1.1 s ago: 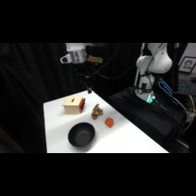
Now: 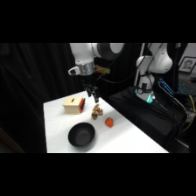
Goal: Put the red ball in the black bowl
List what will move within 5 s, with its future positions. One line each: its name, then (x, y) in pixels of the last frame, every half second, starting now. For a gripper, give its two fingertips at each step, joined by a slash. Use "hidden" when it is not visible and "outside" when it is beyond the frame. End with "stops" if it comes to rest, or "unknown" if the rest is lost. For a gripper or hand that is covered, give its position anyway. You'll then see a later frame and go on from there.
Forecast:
red ball: (109, 122) (109, 122) (109, 122) (109, 122) (109, 122) (110, 123) (110, 123) (111, 122) (111, 117) (106, 111) (100, 108)
gripper: (90, 96)/(97, 102) (96, 103)/(103, 109) (101, 108)/(107, 114) (103, 113)/(110, 120) (106, 117)/(112, 125) (108, 121)/(113, 126) (110, 123)/(111, 124) (111, 122)/(111, 123) (111, 117)/(112, 118) (107, 111)/(107, 111) (100, 108)/(100, 108)

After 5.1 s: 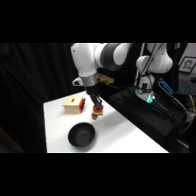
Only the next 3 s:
red ball: (98, 108) (86, 110) (80, 116) (78, 123) (79, 131) (81, 136) (81, 136)
gripper: (98, 108)/(98, 109) (87, 111)/(87, 112) (78, 115)/(78, 116) (78, 123)/(78, 123) (79, 130)/(79, 131) (78, 128)/(80, 135) (77, 122)/(81, 132)

